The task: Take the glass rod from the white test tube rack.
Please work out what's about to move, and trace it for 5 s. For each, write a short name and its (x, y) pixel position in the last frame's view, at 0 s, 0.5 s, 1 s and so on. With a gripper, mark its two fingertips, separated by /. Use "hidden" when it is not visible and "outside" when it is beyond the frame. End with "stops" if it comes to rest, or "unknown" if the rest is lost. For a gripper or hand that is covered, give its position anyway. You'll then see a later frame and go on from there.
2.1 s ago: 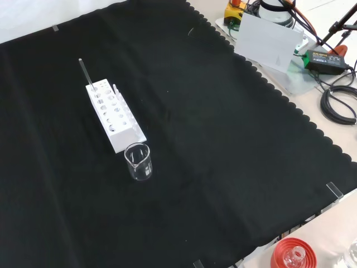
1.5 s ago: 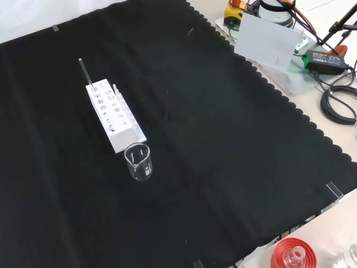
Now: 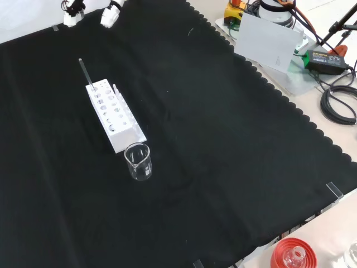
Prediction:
robot gripper: (71, 25)/(105, 26) (72, 38)/(104, 38) (73, 46)/(104, 44) (70, 52)/(101, 50) (66, 59)/(95, 57) (66, 66)/(93, 63) (70, 72)/(94, 69) (73, 75)/(94, 73) (77, 75)/(92, 74) (81, 75)/(90, 74) (83, 75)/(89, 74)

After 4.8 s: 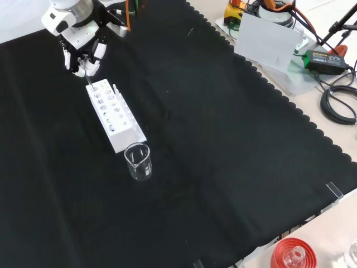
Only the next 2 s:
glass rod: (92, 87) (92, 86) (90, 75) (88, 61) (86, 47)
robot gripper: (83, 75)/(89, 75) (84, 75)/(90, 74) (84, 62)/(90, 61) (84, 47)/(90, 46) (84, 32)/(91, 31)

